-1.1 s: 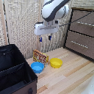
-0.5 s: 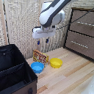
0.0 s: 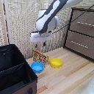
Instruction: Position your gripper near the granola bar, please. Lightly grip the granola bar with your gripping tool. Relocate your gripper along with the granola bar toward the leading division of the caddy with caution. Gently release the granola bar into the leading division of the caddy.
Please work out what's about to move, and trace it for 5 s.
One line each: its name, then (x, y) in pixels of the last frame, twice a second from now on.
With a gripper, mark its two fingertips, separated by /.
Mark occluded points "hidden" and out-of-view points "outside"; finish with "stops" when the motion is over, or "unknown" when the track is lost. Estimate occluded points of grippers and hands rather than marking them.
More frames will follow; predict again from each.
yellow granola bar box: (41, 58) (41, 58) (41, 58) (41, 58) (42, 56) (43, 50) (45, 42) (47, 34) (47, 27) (43, 25) (37, 27)
gripper: (45, 46)/(37, 47) (44, 51)/(36, 52) (45, 56)/(38, 57) (44, 56)/(39, 58) (42, 56)/(40, 57) (44, 48)/(42, 49) (46, 40)/(44, 40) (48, 33)/(46, 33) (49, 24)/(46, 24) (45, 24)/(42, 23) (40, 25)/(37, 25)

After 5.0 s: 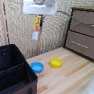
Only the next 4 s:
yellow granola bar box: (37, 27) (31, 32) (24, 40) (18, 52) (12, 64) (6, 75) (10, 72) (11, 80) (11, 88)
gripper: (40, 25)/(37, 25) (34, 29)/(31, 29) (28, 36)/(25, 36) (22, 44)/(18, 43) (13, 55)/(10, 55) (8, 70)/(5, 69) (14, 65)/(11, 64) (17, 66)/(11, 64) (21, 54)/(11, 50)

